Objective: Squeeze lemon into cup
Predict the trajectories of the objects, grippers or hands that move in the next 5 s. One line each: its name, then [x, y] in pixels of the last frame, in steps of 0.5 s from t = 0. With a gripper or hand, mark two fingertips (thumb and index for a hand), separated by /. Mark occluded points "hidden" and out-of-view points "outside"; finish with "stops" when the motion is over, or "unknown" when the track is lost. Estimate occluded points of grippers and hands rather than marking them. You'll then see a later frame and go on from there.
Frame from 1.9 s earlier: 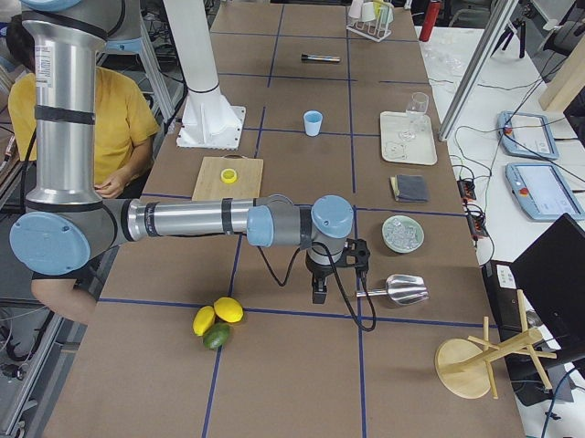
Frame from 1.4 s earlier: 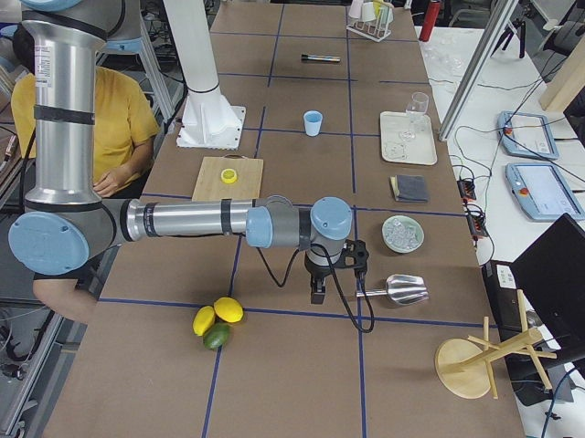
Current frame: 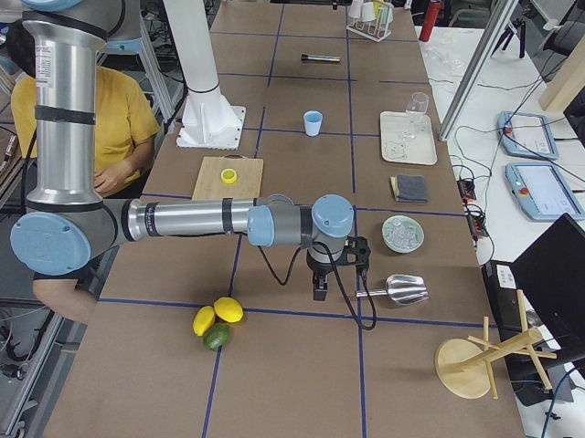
robot's right gripper: [317, 263]/[317, 294] [315, 242]/[317, 271] [294, 188]/[294, 211] [256, 163]/[254, 183] [231, 162]/[227, 181] [226, 164]/[221, 182] [227, 167]/[223, 185] [231, 167]/[227, 184] [235, 165]/[230, 181] [236, 168]/[231, 183] [236, 171]/[232, 183]

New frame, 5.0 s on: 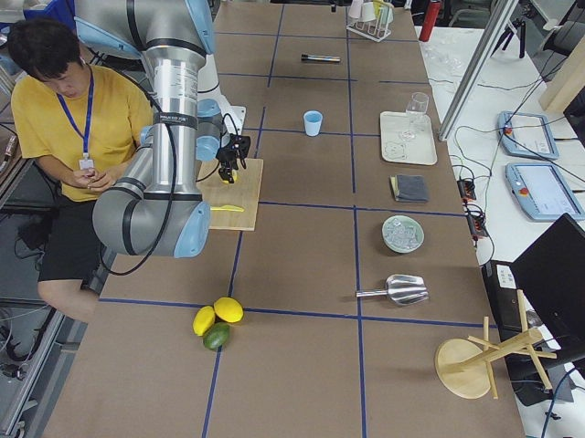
lemon slice: [230, 174] [230, 174] [230, 174] [236, 168] [243, 161] [251, 153] [274, 138] [297, 122] [315, 110] hidden hidden
hand on the left: [95, 171]/[99, 181] [93, 173]/[99, 182] [92, 175]/[99, 184] [92, 179]/[99, 187] [94, 183]/[100, 191] [95, 187]/[101, 195] [96, 185]/[102, 194] [96, 183]/[103, 192] [97, 181]/[103, 190] stops
hand on the right: [94, 176]/[89, 186] [94, 175]/[89, 185] [94, 174]/[89, 183] [95, 178]/[92, 187] [97, 182]/[95, 192] [99, 187]/[98, 198] [98, 185]/[96, 195] [97, 182]/[94, 192] stops
robot's right gripper: [236, 171]/[232, 183] [235, 172]/[232, 183] [235, 172]/[233, 180] [235, 172]/[233, 178] [240, 168]/[238, 174] [260, 149]/[258, 155] [294, 122]/[291, 128] [318, 108]/[315, 114] [325, 106]/[322, 112] [321, 109]/[318, 115] [319, 108]/[314, 118]

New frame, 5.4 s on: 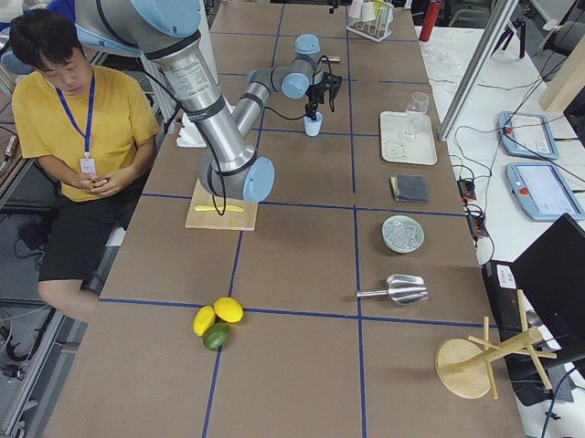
metal muddler with black tip: [321, 58] [321, 58] [321, 58] [321, 58] [321, 57] [322, 57] [323, 53] [325, 49] [329, 53] [332, 58] [328, 75]
robot's left gripper: [334, 9]/[330, 14] [338, 22]/[335, 29] [338, 40]/[334, 48] [331, 53]/[328, 62] [329, 56]/[326, 64] [328, 59]/[327, 62] [332, 54]/[330, 56] [340, 42]/[338, 44] [344, 51]/[340, 53] [342, 53]/[337, 55] [333, 76]/[328, 79]
robot's right gripper: [320, 105]/[314, 120] [326, 124]/[320, 143] [328, 143]/[325, 163] [326, 145]/[323, 165] [326, 145]/[323, 165] [326, 144]/[323, 165] [326, 144]/[323, 164] [322, 148]/[319, 168] [318, 156]/[314, 177] [319, 163]/[314, 185] [315, 174]/[310, 196]

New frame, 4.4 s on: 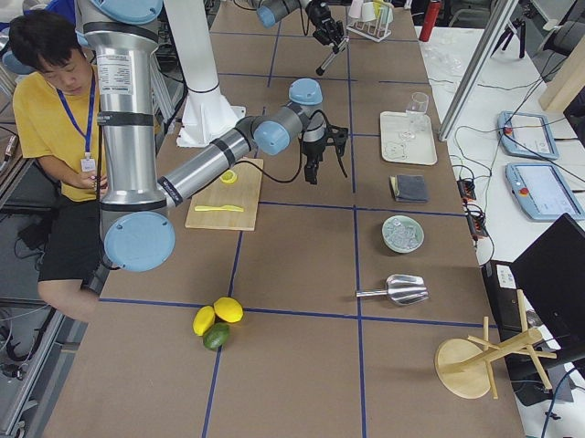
metal muddler with black tip: [333, 57] [328, 73] [324, 89] [320, 101] [316, 108] [316, 106] [317, 103] [322, 93] [336, 72] [332, 66] [327, 60]
robot's left gripper: [342, 51]/[337, 53] [334, 74]/[329, 77] [331, 87]/[326, 90] [326, 96]/[322, 99] [322, 102]/[318, 106] [321, 103]/[317, 106] [322, 100]/[317, 104] [332, 79]/[327, 82] [346, 64]/[342, 68] [349, 61]/[345, 65] [342, 57]/[340, 60]
robot's right gripper: [319, 162]/[314, 183] [315, 173]/[311, 195] stops

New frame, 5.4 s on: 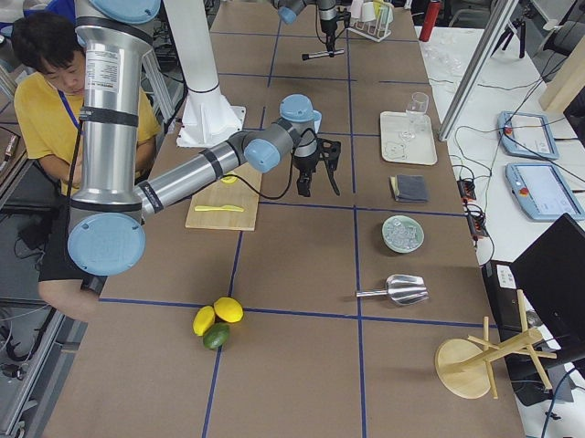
robot's left gripper: [331, 53]/[330, 57] [326, 57]/[326, 61] [325, 57]/[325, 61] [322, 60]/[322, 63] [321, 60]/[321, 63] [321, 60]/[321, 64] [322, 59]/[321, 64] [325, 51]/[324, 61] [339, 22]/[336, 30] outside outside
robot's right gripper: [312, 173]/[306, 195] [307, 174]/[301, 196] [307, 176]/[301, 198] [307, 175]/[301, 197] [307, 174]/[301, 196] [307, 172]/[301, 194] [307, 172]/[301, 194] [307, 173]/[301, 196] [311, 193]/[306, 217] [313, 238]/[314, 266] [306, 254]/[309, 284]

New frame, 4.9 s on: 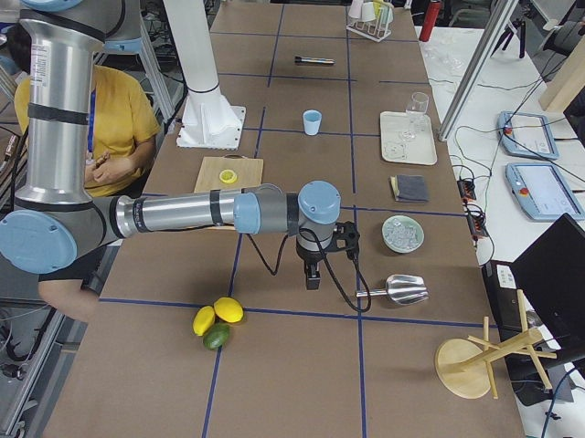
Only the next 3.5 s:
hand on the left: [104, 154]/[109, 158] [104, 155]/[109, 159] [104, 156]/[109, 160] [104, 157]/[109, 161] [104, 156]/[109, 160] [102, 153]/[107, 158] [97, 148]/[103, 156] [93, 143]/[99, 154]

